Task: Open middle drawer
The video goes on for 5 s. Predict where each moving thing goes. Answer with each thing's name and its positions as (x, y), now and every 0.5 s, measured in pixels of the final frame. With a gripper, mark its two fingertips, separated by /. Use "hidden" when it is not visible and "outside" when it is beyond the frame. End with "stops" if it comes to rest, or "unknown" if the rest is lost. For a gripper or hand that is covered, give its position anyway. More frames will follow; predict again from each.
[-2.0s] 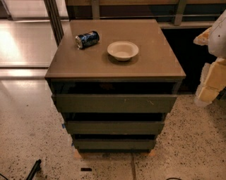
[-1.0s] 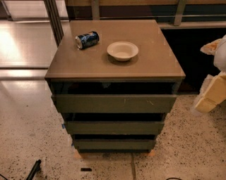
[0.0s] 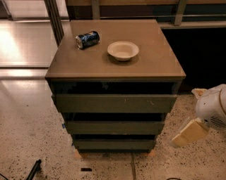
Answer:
robot gripper: (192, 91)/(172, 144) (197, 97)/(173, 150) (201, 111)/(169, 155) (194, 117)/(161, 150) (189, 123)/(155, 150) (186, 128)/(152, 150) (183, 133)/(149, 151) (176, 133)/(145, 149) (170, 134)/(142, 147) (161, 134)/(141, 145) (154, 136)/(146, 141)

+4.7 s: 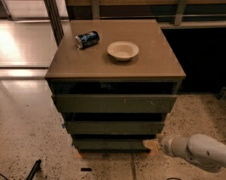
robot gripper: (157, 135)/(143, 143) (152, 137)/(148, 140) (149, 133)/(148, 136) (145, 125)/(144, 127) (139, 119)/(138, 122) (136, 118)/(135, 120) (135, 117)/(134, 120) (135, 116)/(134, 119) (137, 116)/(136, 119) (139, 116)/(138, 119) (142, 117)/(141, 120)

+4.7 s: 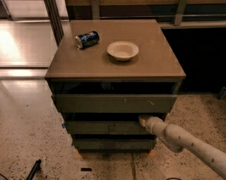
gray middle drawer: (114, 124) (114, 126) (114, 127) (114, 129) (114, 130) (114, 132) (114, 133) (114, 135) stops
robot gripper: (140, 116)/(139, 118) (142, 118)/(142, 121) (145, 120)/(144, 123) (147, 123)/(146, 126) (147, 126)/(147, 129) (148, 129)/(147, 132) (147, 132)/(147, 135) (147, 135)/(147, 138) (148, 140)/(147, 143) (147, 140)/(146, 143) (146, 140)/(145, 144)

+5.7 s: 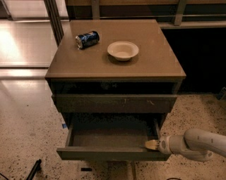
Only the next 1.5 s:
robot gripper: (146, 142)/(145, 146) (145, 138)/(145, 142) (144, 129)/(144, 133) (143, 129)/(143, 133)

